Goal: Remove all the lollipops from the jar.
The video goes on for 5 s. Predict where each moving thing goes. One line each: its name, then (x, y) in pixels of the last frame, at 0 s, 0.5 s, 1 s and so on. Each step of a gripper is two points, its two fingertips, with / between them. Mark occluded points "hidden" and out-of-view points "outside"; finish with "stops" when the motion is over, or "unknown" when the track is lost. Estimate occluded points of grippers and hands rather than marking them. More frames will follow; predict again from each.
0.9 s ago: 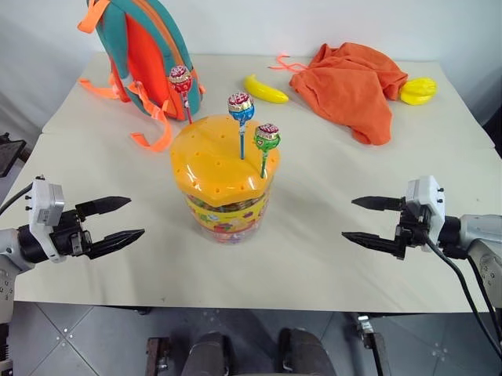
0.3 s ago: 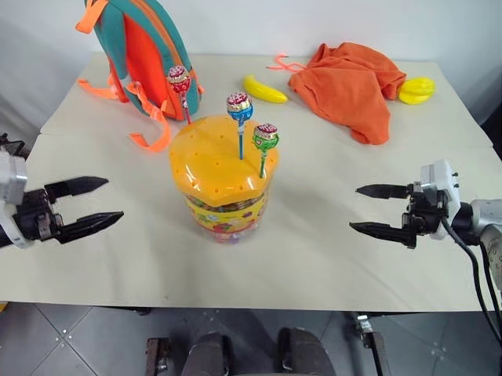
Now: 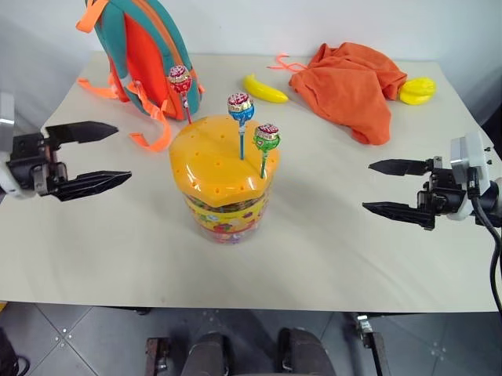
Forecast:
red lollipop: (183, 89) (183, 89) (186, 88) (184, 20) (101, 135) (45, 223) (33, 245) stops
green lollipop: (266, 146) (266, 146) (266, 146) (266, 146) (266, 146) (266, 146) (266, 146) (266, 146) (266, 146) (263, 147) (296, 110)
left gripper: (118, 129)/(132, 174) (167, 91)/(178, 135) (199, 90)/(203, 111) (196, 19)/(198, 22) (109, 140)/(111, 142) (53, 229)/(55, 237) (77, 203)/(80, 208) (107, 127)/(130, 143) (126, 131)/(132, 174) (130, 139)/(132, 187) (132, 137)/(135, 186)
right gripper: (368, 166)/(362, 204) (371, 149)/(364, 195) (374, 143)/(364, 190) (376, 138)/(365, 183) (368, 134)/(358, 177) (356, 128)/(351, 175) (356, 128)/(350, 175) (343, 130)/(337, 178) (281, 145)/(274, 200) (253, 153)/(250, 177) (274, 120)/(272, 129)

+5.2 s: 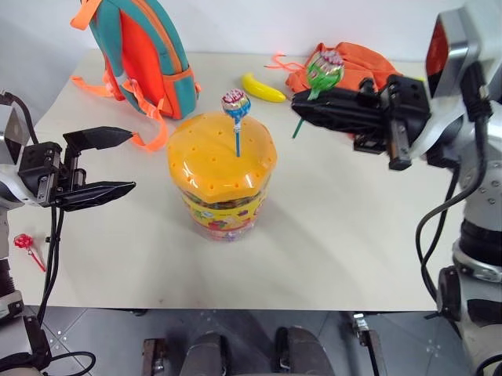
green lollipop: (318, 85) (351, 129) (374, 193) stops
blue lollipop: (242, 118) (242, 118) (242, 118) (242, 118) (242, 118) (240, 118) (262, 75) (344, 65) (406, 156) (411, 191) (415, 211)
left gripper: (133, 134)/(136, 184) (111, 136)/(116, 184) (82, 140)/(92, 185) (90, 136)/(98, 182) (96, 132)/(104, 178) (99, 130)/(107, 176) (98, 125)/(106, 173) (99, 121)/(105, 171) (108, 130)/(113, 177) (114, 138)/(126, 176) (120, 146)/(134, 178)
right gripper: (293, 97)/(291, 106) (336, 137)/(334, 144) (369, 197)/(366, 201) (325, 171)/(317, 197) (261, 143)/(261, 186) (211, 125)/(213, 161) (235, 80)/(234, 89) (324, 68)/(322, 74) (393, 147)/(387, 154) (399, 155)/(383, 170) (376, 159)/(360, 186)

